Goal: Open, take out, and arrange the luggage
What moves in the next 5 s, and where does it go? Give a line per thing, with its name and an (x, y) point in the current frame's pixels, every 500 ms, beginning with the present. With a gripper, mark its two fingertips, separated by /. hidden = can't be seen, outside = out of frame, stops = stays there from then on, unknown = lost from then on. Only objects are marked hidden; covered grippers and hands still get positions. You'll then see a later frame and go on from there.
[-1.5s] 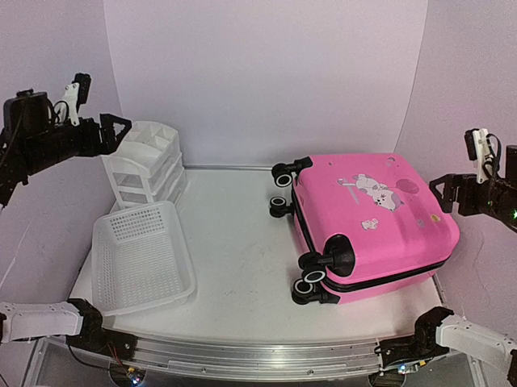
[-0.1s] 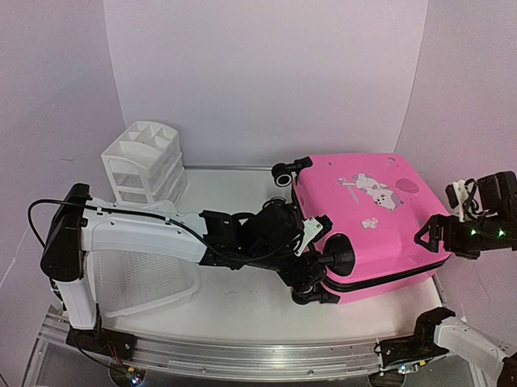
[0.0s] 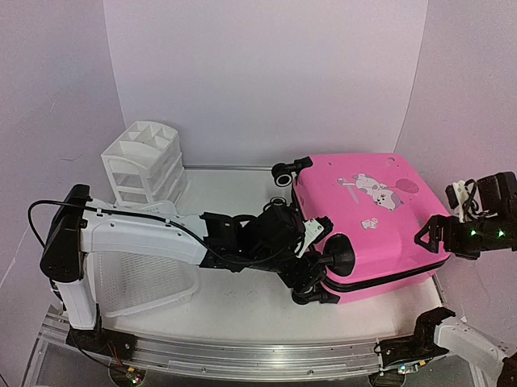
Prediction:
pink suitcase: (368, 226) (355, 219) (342, 212) (316, 199) (306, 194) (306, 195) (300, 200) (287, 214) (292, 222) stops
robot's left gripper: (302, 254)/(323, 276) (303, 256)/(319, 272) (271, 232)/(286, 245) (210, 213)/(236, 226) (197, 194)/(228, 200) (223, 164)/(253, 162) (240, 167)/(267, 164) (252, 160)/(275, 158) (223, 146)/(250, 147) (196, 219)/(223, 222) (235, 239)/(260, 241)
robot's right gripper: (415, 238)/(443, 245) (415, 240)/(443, 247) (413, 242)/(442, 249) (407, 244)/(436, 250) (369, 179)/(396, 191) (354, 165)/(373, 183) (357, 175)/(370, 193) (342, 238)/(363, 250) (375, 221)/(406, 222) (369, 167)/(394, 179) (357, 172)/(377, 185)

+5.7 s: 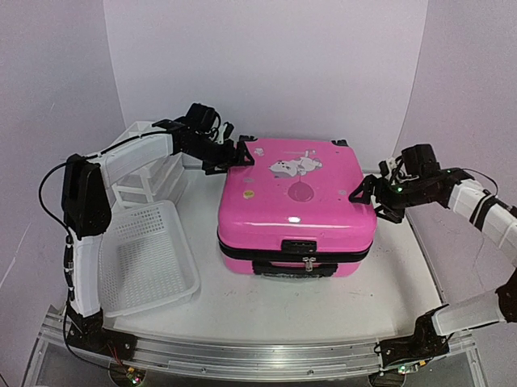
robot's left gripper: (232, 172)/(256, 165) (218, 172)/(245, 175) (212, 172)/(237, 170) (208, 198)/(232, 197) (216, 198)/(236, 198) (224, 210)/(245, 210) stops
robot's right gripper: (350, 198)/(372, 212) (368, 226)/(394, 234) (329, 273)/(356, 266) (299, 269)/(311, 264) (316, 254)/(326, 253) (339, 253)/(351, 251) (324, 258)/(332, 255) (325, 255)/(332, 252) (320, 257)/(327, 253) (317, 255)/(328, 251) (325, 250)/(330, 248)

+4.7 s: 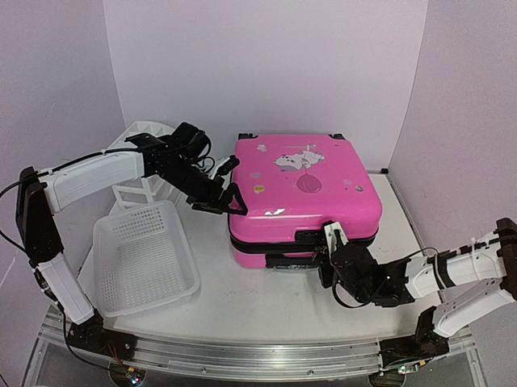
pink suitcase: (304, 202) (305, 202) (308, 201) (306, 199) (303, 197) (299, 195) (296, 194) (296, 194) (297, 192) (297, 191) (287, 189)
robot's left gripper: (225, 211)/(247, 213) (224, 211)/(246, 213) (224, 211)/(246, 213) (223, 210)/(246, 213) (226, 203)/(248, 216) (251, 206)/(279, 222) (272, 205)/(306, 218) (258, 185)/(291, 193) (249, 183)/(281, 188) (243, 182)/(275, 188) (236, 186)/(267, 200)
robot's right gripper: (320, 254)/(328, 251) (331, 249)/(331, 249) (343, 247)/(343, 247) (357, 248)/(357, 248) (352, 245)/(352, 245) (318, 248)/(318, 248) (314, 246)/(314, 246) (338, 246)/(338, 246) (362, 242)/(362, 242) (365, 229)/(365, 229) (355, 231)/(355, 231)

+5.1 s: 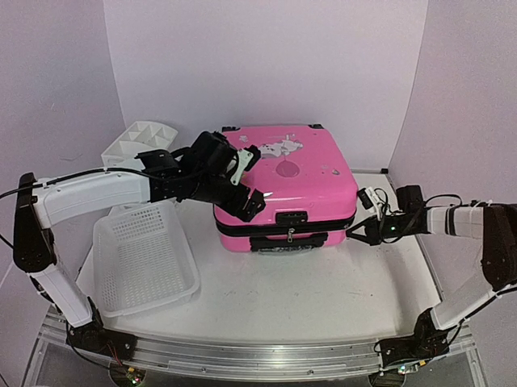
pink suitcase: (284, 189) (258, 188) (258, 188) (260, 189) (262, 189) stops
robot's left gripper: (234, 190)/(264, 208) (239, 210)/(267, 224) (231, 242)/(254, 232) (250, 260)/(263, 245) (256, 253)/(267, 236) (262, 247)/(267, 235) (260, 247)/(265, 236) (260, 248)/(265, 237) (256, 250)/(259, 241) (253, 249)/(257, 240) (239, 245)/(258, 237)
robot's right gripper: (347, 234)/(347, 234) (311, 240)/(311, 240) (312, 240)/(312, 240) (316, 242)/(316, 242) (316, 244)/(316, 244) (316, 245)/(316, 245) (316, 245)/(316, 245) (325, 242)/(325, 242) (343, 236)/(343, 236) (341, 219)/(341, 219) (361, 227)/(384, 231)

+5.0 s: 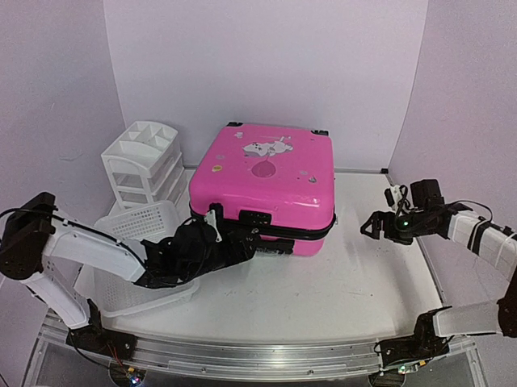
pink suitcase: (265, 189) (265, 189) (265, 189) (274, 188) (315, 184) (319, 184) stops
robot's left gripper: (240, 245)/(259, 237) (196, 179)/(224, 184) (189, 173)/(215, 168) (204, 177)/(228, 170) (254, 195)/(277, 191) (247, 188)/(268, 185) (247, 180)/(268, 173) (245, 203)/(273, 209) (307, 241)/(322, 250) (318, 231)/(330, 235) (321, 229)/(329, 231)
robot's right gripper: (362, 229)/(385, 234) (360, 235)/(380, 248) (360, 231)/(378, 247) (362, 232)/(380, 249) (364, 232)/(383, 248) (341, 231)/(366, 236) (375, 171)/(397, 189) (371, 181)/(390, 200) (370, 185)/(389, 205) (368, 190)/(387, 211) (369, 191)/(388, 212)

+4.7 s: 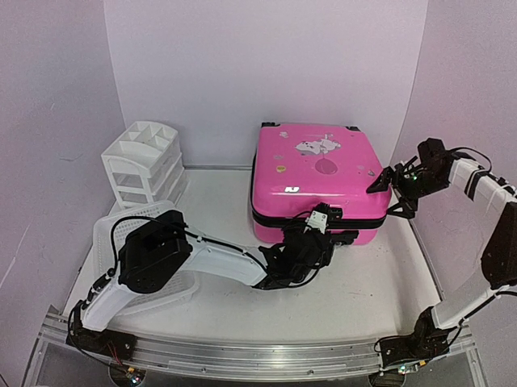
robot's left gripper: (320, 232)/(328, 234) (322, 229)/(327, 231) (315, 235)/(316, 235) (314, 236)/(325, 240) (322, 225)/(329, 227) (318, 230)/(332, 235) (317, 230)/(328, 233) (321, 229)/(322, 229) (320, 230)/(320, 230) (315, 229)/(315, 230) (303, 230)/(304, 231)
robot's right gripper: (369, 191)/(387, 211) (370, 190)/(389, 211) (376, 206)/(395, 229) (364, 226)/(379, 249) (362, 223)/(376, 246) (360, 224)/(375, 246) (357, 223)/(372, 246) (351, 229)/(362, 251) (347, 231)/(354, 253) (337, 233)/(342, 253) (338, 234)/(339, 238)

